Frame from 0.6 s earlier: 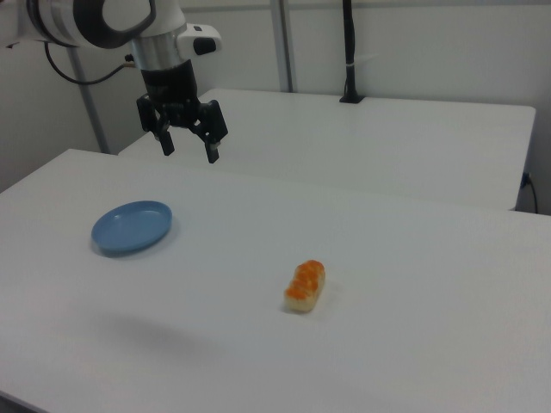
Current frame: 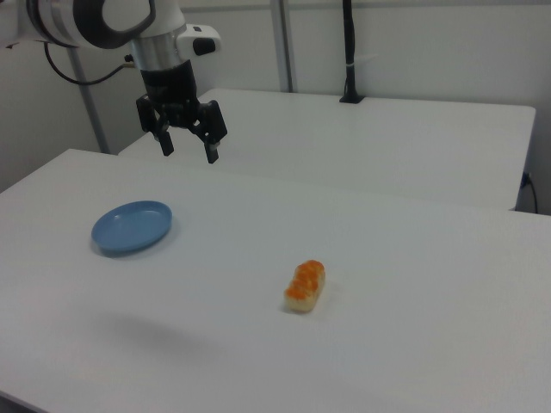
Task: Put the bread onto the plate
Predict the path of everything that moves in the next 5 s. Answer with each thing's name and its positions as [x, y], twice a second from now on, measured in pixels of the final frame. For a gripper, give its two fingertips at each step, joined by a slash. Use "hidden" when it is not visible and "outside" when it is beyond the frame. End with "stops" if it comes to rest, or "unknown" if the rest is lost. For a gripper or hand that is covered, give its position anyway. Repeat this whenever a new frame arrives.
orange-topped bread: [305, 286] [305, 286] [305, 286] [305, 286] [305, 286] [305, 286] [305, 286] [305, 286] [299, 272] [285, 238] [219, 216]
gripper: [214, 161]/[173, 154] [213, 164]/[172, 158] [214, 165]/[173, 159] [218, 165]/[177, 158] [250, 181]/[204, 178] [291, 227]/[248, 222] [313, 261]/[273, 256] [326, 285]/[287, 278] [315, 293]/[297, 289] [292, 250]/[283, 248] [199, 183]/[192, 180]

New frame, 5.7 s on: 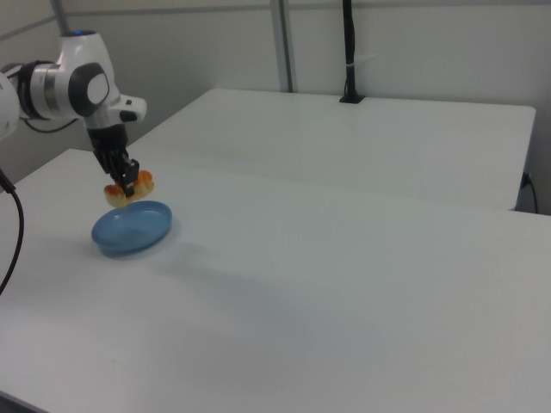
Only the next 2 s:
orange-topped bread: [129, 188] [132, 207] [136, 219] stops
gripper: [130, 195]/[125, 192] [127, 216]/[122, 213] [140, 227]/[132, 223] [148, 220]/[126, 211] [151, 161]/[130, 150]

